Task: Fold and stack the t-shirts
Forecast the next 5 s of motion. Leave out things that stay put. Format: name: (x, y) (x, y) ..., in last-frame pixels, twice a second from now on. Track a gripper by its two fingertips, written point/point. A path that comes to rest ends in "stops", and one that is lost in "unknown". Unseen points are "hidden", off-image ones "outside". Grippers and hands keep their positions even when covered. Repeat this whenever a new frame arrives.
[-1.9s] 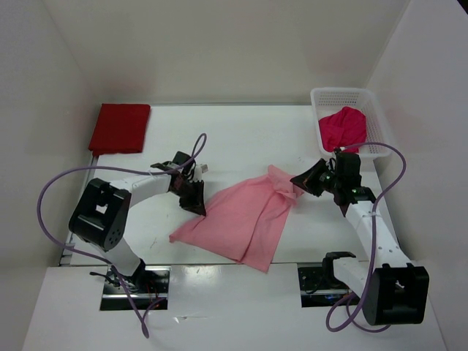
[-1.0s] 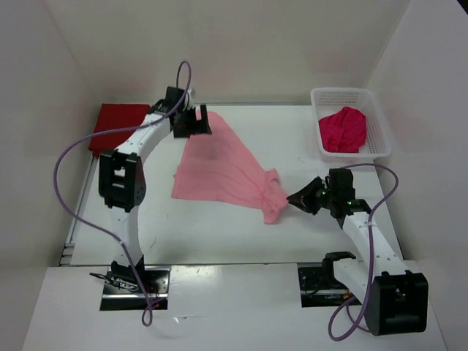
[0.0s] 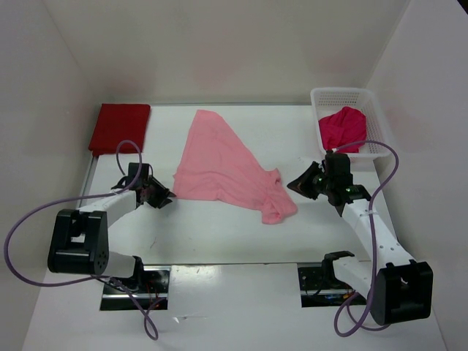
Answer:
pink t-shirt: (225, 170) (225, 170) (220, 167) (219, 167) (219, 167) (219, 157) (223, 130) (230, 154) (237, 186) stops
robot's left gripper: (171, 199)/(174, 195) (174, 194)/(174, 194) (160, 161)/(160, 161) (164, 180)/(164, 180) (165, 179)/(165, 179) (163, 161)/(163, 161) (113, 92)/(113, 92) (142, 161)/(142, 161) (146, 176)/(146, 176) (149, 163)/(149, 163) (153, 156)/(153, 156)
robot's right gripper: (288, 185)/(288, 185) (288, 184)/(289, 185) (272, 201)/(277, 205) (255, 194)/(264, 196) (250, 200)/(254, 200) (272, 154)/(272, 154) (295, 68)/(295, 68) (287, 214)/(289, 218) (275, 216)/(276, 217) (288, 212)/(295, 221) (295, 217)/(298, 222)

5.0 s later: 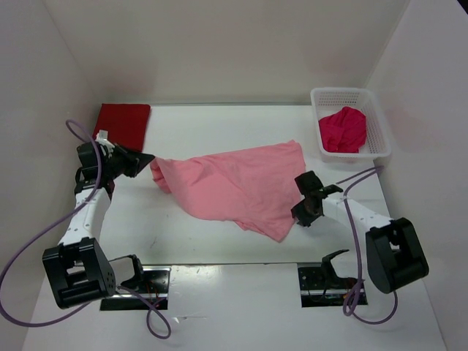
pink t-shirt: (238, 186) (236, 175) (234, 140) (221, 190) (223, 187) (224, 185) (224, 185) (224, 185) (232, 171) (247, 135) (240, 120)
robot's left gripper: (153, 156)/(153, 156) (154, 147)/(154, 147) (116, 102)/(116, 102) (122, 139)/(122, 139) (134, 165)/(134, 165) (138, 170)/(138, 170) (135, 157)/(135, 157) (139, 158)/(139, 158) (148, 154)/(148, 154) (96, 59)/(96, 59) (102, 68)/(102, 68)
robot's right gripper: (295, 217)/(298, 222) (292, 175)/(292, 175) (314, 84)/(314, 84) (284, 182)/(284, 182) (276, 151)/(277, 151) (289, 190)/(292, 193) (286, 212)/(290, 216) (282, 212)/(285, 215) (285, 184)/(285, 184) (363, 35)/(363, 35) (328, 18)/(328, 18)

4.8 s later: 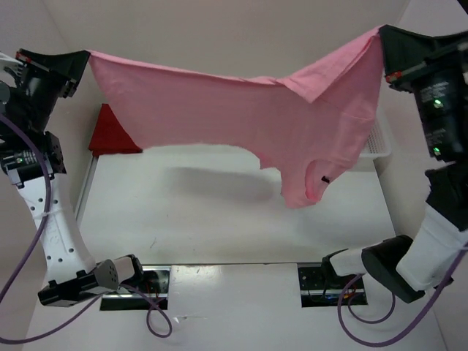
pink t-shirt: (252, 113) (214, 134) (208, 81) (223, 117) (227, 152) (227, 157) (225, 153) (222, 149) stops
robot's left gripper: (87, 50)/(87, 50) (120, 86)/(120, 86) (85, 21)/(85, 21) (145, 136)/(145, 136) (150, 187)/(150, 187) (147, 195)/(147, 195) (145, 188)/(145, 188) (144, 177)/(144, 177) (137, 177)/(142, 167) (148, 198)/(152, 191) (156, 195)/(156, 194)
robot's right gripper: (377, 23)/(377, 23) (283, 53)/(283, 53) outside (301, 145)/(301, 145) (304, 185)/(304, 185) (305, 184)/(305, 184) (299, 153)/(299, 153) (296, 132)/(296, 132) (285, 126)/(289, 129) (296, 150)/(296, 150) (294, 162)/(300, 167)

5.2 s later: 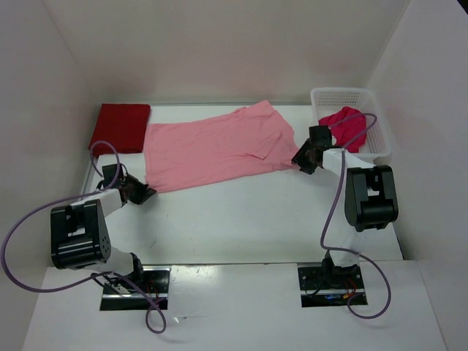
pink t-shirt: (220, 148) (220, 148) (224, 156) (231, 171) (233, 176) (233, 176) (233, 176) (232, 176) (231, 180) (230, 184) (228, 187)
robot's left gripper: (154, 191)/(154, 191) (154, 188)/(154, 188) (148, 195)/(148, 195) (152, 208)/(155, 202) (155, 182)/(158, 178) (172, 196)/(174, 194) (171, 196)/(174, 194) (171, 196)/(174, 194) (187, 187)/(190, 185) (202, 208)/(206, 207) (193, 231)/(197, 228)
robot's right gripper: (293, 163)/(300, 168) (297, 167)/(297, 167) (303, 177)/(303, 177) (302, 195)/(306, 200) (285, 194)/(285, 194) (271, 196)/(276, 199) (272, 199)/(272, 200) (264, 177)/(264, 177) (257, 174)/(257, 174) (243, 205)/(243, 205) (245, 222)/(245, 222)

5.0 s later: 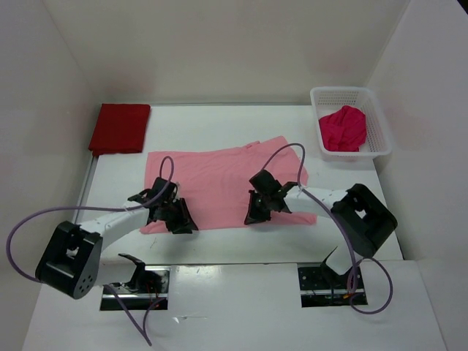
robot's left gripper: (193, 231)/(197, 228) (170, 166)/(170, 166) (168, 167)/(169, 166) (192, 162)/(194, 161) (200, 163)/(203, 162) (198, 178)/(201, 176) (197, 180)/(201, 178) (198, 181)/(201, 179) (190, 175)/(194, 172) (190, 175)/(194, 173) (190, 171)/(194, 168)
robot's right gripper: (245, 222)/(245, 222) (263, 146)/(263, 146) (272, 131)/(281, 134) (278, 140)/(279, 140) (285, 146)/(287, 147) (282, 157)/(291, 160) (278, 158)/(278, 158) (271, 168)/(275, 169) (288, 158)/(291, 159) (286, 164)/(291, 166) (283, 166)/(288, 168)

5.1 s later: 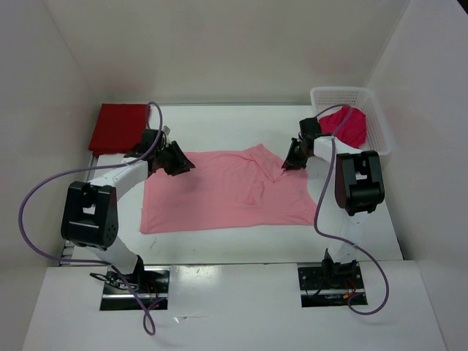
robot's left gripper: (190, 169)/(193, 166) (152, 151)/(159, 144) (145, 155)/(152, 148) (146, 153)/(151, 149) (152, 151)/(152, 151) (146, 139)/(146, 139) (142, 158)/(152, 151) (148, 152)/(152, 150) (151, 153)/(151, 153) (149, 151)/(149, 151) (144, 156)/(144, 156)
robot's right gripper: (284, 167)/(285, 168) (286, 148)/(286, 148) (283, 124)/(283, 124) (280, 122)/(280, 122) (280, 123)/(280, 123) (280, 126)/(280, 126) (280, 127)/(280, 127) (280, 134)/(280, 134) (279, 134)/(279, 134) (280, 135)/(280, 135) (292, 152)/(292, 152)

